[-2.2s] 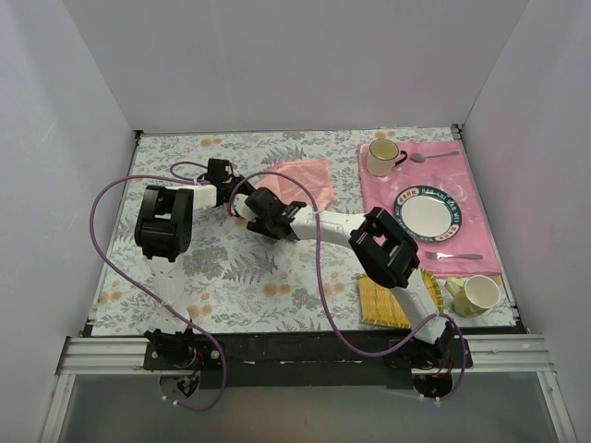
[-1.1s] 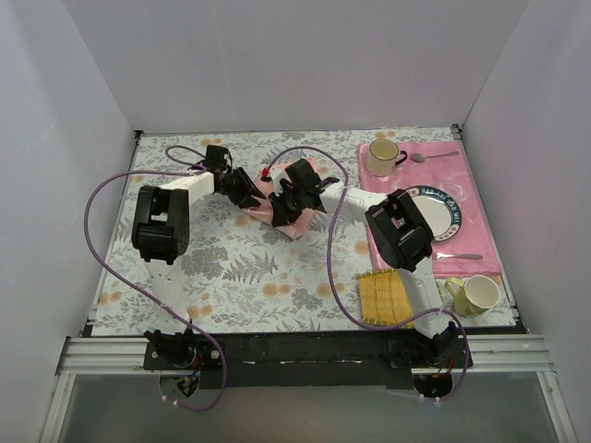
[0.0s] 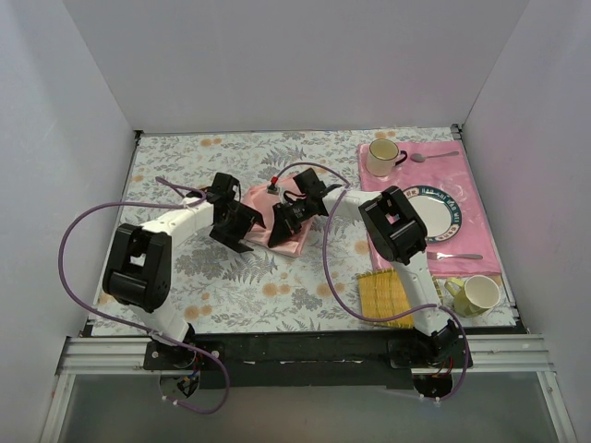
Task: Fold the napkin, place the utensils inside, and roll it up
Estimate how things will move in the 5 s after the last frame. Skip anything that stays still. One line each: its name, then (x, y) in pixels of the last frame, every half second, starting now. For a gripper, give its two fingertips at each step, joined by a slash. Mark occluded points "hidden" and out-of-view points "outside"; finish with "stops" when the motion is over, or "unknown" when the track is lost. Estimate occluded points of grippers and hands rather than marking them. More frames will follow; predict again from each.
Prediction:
salmon pink napkin: (280, 218) (281, 219) (285, 221) (286, 225) (284, 230) (283, 234) (282, 234) (281, 234) (280, 234) (274, 236) (262, 245)
robot's left gripper: (252, 249)/(263, 228) (254, 250)/(262, 234) (258, 238)/(260, 236) (259, 241)/(260, 239) (255, 249)/(257, 246) (253, 254)/(255, 251) (254, 254)/(256, 252) (254, 254)/(256, 252) (255, 255)/(257, 252) (246, 253)/(260, 236) (241, 228)/(252, 217)
robot's right gripper: (270, 246)/(270, 246) (270, 247)/(270, 247) (271, 247)/(271, 247) (276, 241)/(285, 236) (267, 247)/(277, 234) (263, 254)/(271, 241) (265, 257)/(274, 241) (261, 262)/(269, 247) (269, 264)/(270, 262) (265, 267)/(266, 265) (265, 279)/(265, 278)

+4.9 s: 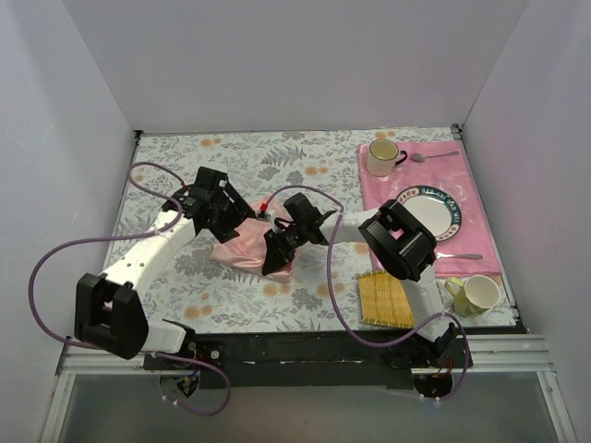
robot's left gripper: (238, 233)/(255, 217) (250, 251)/(253, 247) (248, 249)/(249, 248) (249, 257)/(250, 255) (254, 252)/(255, 250) (255, 249)/(256, 248) (256, 249)/(257, 248) (259, 249)/(260, 247) (254, 247)/(255, 246) (230, 206)/(239, 194) (211, 262)/(225, 239)
robot's right gripper: (263, 274)/(264, 273) (268, 282)/(269, 282) (270, 282)/(271, 282) (270, 282)/(271, 282) (273, 272)/(278, 270) (288, 262)/(296, 254) (270, 275)/(276, 258) (269, 283)/(275, 266) (268, 275)/(270, 272) (260, 276)/(262, 273) (257, 281)/(259, 280)

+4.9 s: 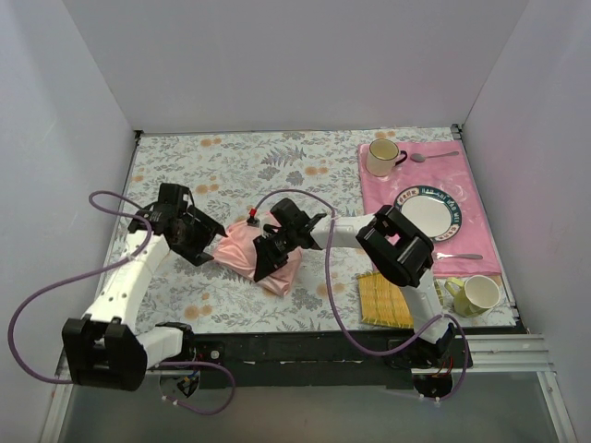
robot's left gripper: (212, 257)/(225, 236) (228, 285)/(242, 263) (238, 282)/(247, 268) (244, 272)/(247, 269) (246, 271)/(249, 268) (247, 272)/(250, 269) (248, 272)/(250, 270) (248, 270)/(251, 267) (238, 261)/(255, 248) (220, 235)/(239, 218) (218, 253)/(233, 234)
robot's right gripper: (256, 280)/(258, 279) (259, 283)/(260, 282) (258, 283)/(260, 283) (258, 282)/(260, 282) (263, 271)/(270, 266) (261, 284)/(268, 267) (266, 285)/(270, 272) (267, 279)/(268, 278) (262, 278)/(263, 277) (259, 280)/(260, 279) (264, 283)/(264, 283)

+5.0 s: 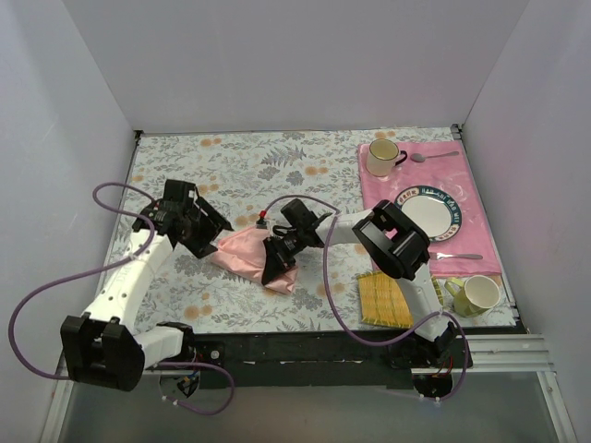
salmon pink napkin: (256, 258) (260, 259) (263, 259) (264, 259) (266, 259) (271, 262) (274, 264) (275, 265) (270, 265) (263, 266) (263, 267)
robot's left gripper: (217, 248)/(232, 229) (233, 278)/(244, 256) (236, 283)/(247, 263) (242, 271)/(247, 264) (242, 267)/(245, 265) (246, 268)/(249, 266) (252, 270)/(255, 268) (253, 273)/(256, 270) (250, 274)/(254, 271) (233, 257)/(247, 246) (223, 257)/(242, 239)
robot's right gripper: (263, 283)/(264, 283) (263, 284)/(264, 285) (262, 283)/(262, 284) (264, 285)/(264, 286) (265, 282)/(267, 282) (273, 265)/(282, 256) (257, 280)/(263, 262) (266, 289)/(272, 273) (270, 279)/(270, 279) (267, 280)/(267, 280) (267, 286)/(267, 286)

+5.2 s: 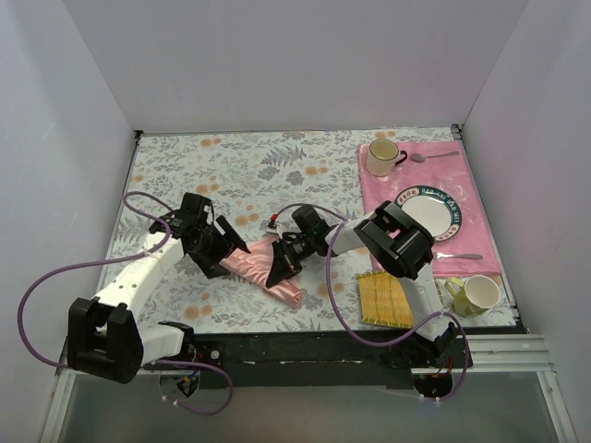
salmon pink napkin: (264, 268) (266, 268) (268, 268) (269, 268) (271, 268) (274, 268) stops
robot's left gripper: (230, 272)/(249, 252) (242, 282)/(260, 260) (235, 288)/(252, 265) (236, 279)/(250, 259) (239, 273)/(243, 269) (245, 266)/(248, 263) stops
robot's right gripper: (268, 285)/(268, 285) (269, 283)/(269, 283) (269, 283)/(269, 283) (270, 283)/(270, 283) (272, 282)/(272, 282) (275, 267)/(282, 261) (285, 296)/(297, 281) (299, 295)/(303, 290) (303, 292)/(305, 291) (282, 271)/(297, 250) (269, 286)/(278, 266)

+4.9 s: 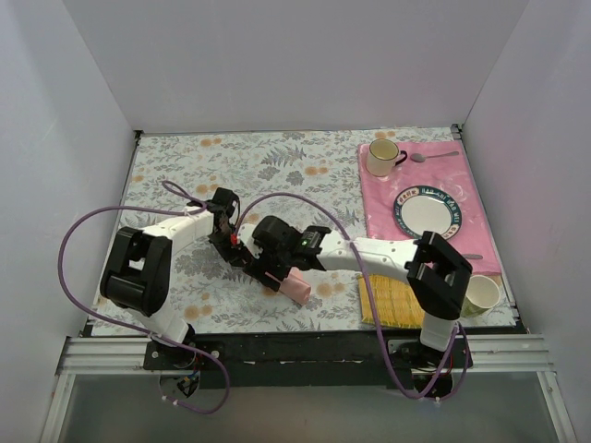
salmon pink napkin: (278, 269) (277, 269) (273, 266) (263, 267) (262, 276) (267, 278) stops
robot's left gripper: (247, 267)/(250, 264) (247, 267)/(251, 264) (241, 267)/(251, 261) (222, 248)/(242, 235) (228, 268)/(247, 247) (230, 289)/(248, 266) (233, 283)/(248, 264) (234, 277)/(246, 267) (235, 277)/(247, 267) stops
robot's right gripper: (265, 282)/(275, 261) (277, 283)/(280, 273) (277, 275)/(277, 275) (270, 280)/(270, 280) (268, 289)/(268, 289) (269, 289)/(269, 289) (269, 289)/(269, 289) (269, 288)/(272, 286) (275, 276)/(284, 261) (260, 295)/(266, 273) (264, 286)/(267, 279)

